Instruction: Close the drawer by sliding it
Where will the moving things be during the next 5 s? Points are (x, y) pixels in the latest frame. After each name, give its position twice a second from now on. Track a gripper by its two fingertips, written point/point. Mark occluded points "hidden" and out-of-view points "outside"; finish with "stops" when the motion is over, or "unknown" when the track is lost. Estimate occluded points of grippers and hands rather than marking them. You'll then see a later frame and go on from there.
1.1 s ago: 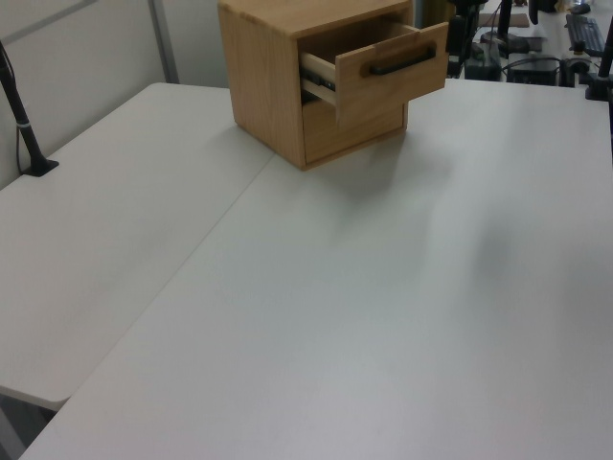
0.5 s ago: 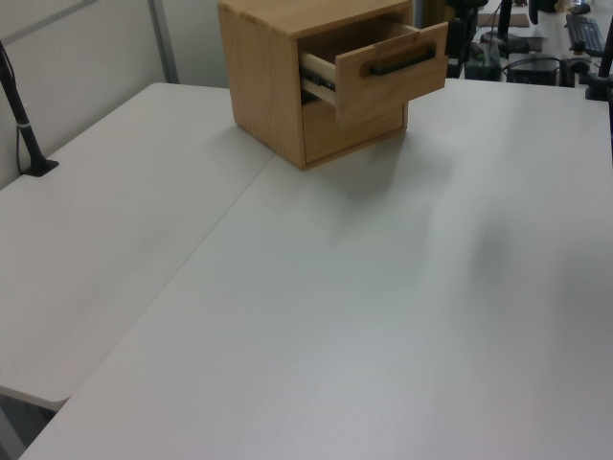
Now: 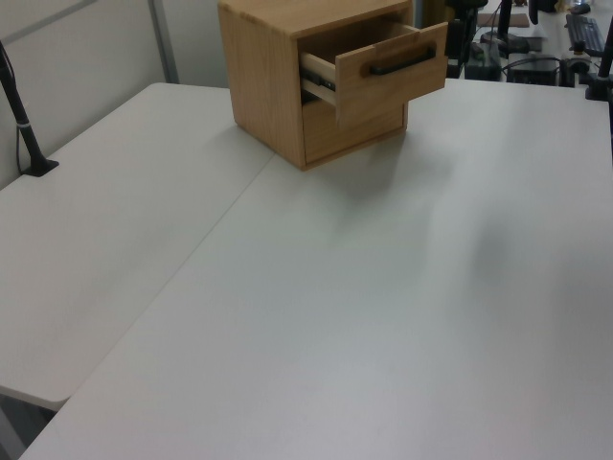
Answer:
wooden drawer with black handle: (374, 69) (374, 69) (374, 69) (374, 69) (374, 68) (364, 62) (356, 58) stops
gripper: (462, 63)/(452, 78) (466, 58)/(455, 75) (466, 63)/(456, 81) (420, 76)/(416, 78) (402, 73)/(402, 73) (392, 58)/(392, 58) (380, 57)/(380, 57) (371, 54)/(371, 54) (380, 52)/(380, 52) (403, 70)/(403, 70) (433, 73)/(433, 73)

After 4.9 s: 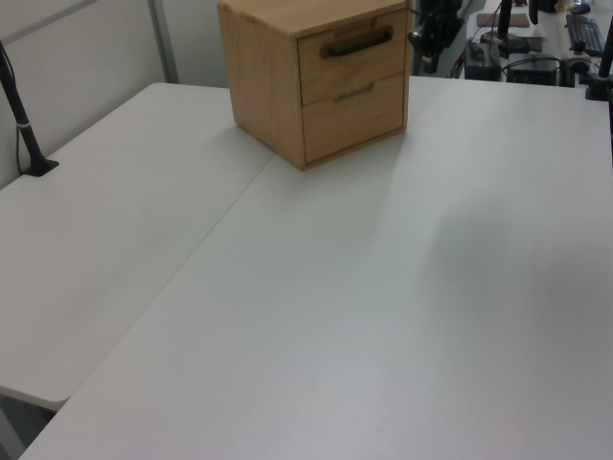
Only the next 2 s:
gripper: (430, 72)/(429, 72) (449, 76)/(448, 76) (456, 68)/(453, 73) (461, 59)/(447, 76) (460, 60)/(441, 73)

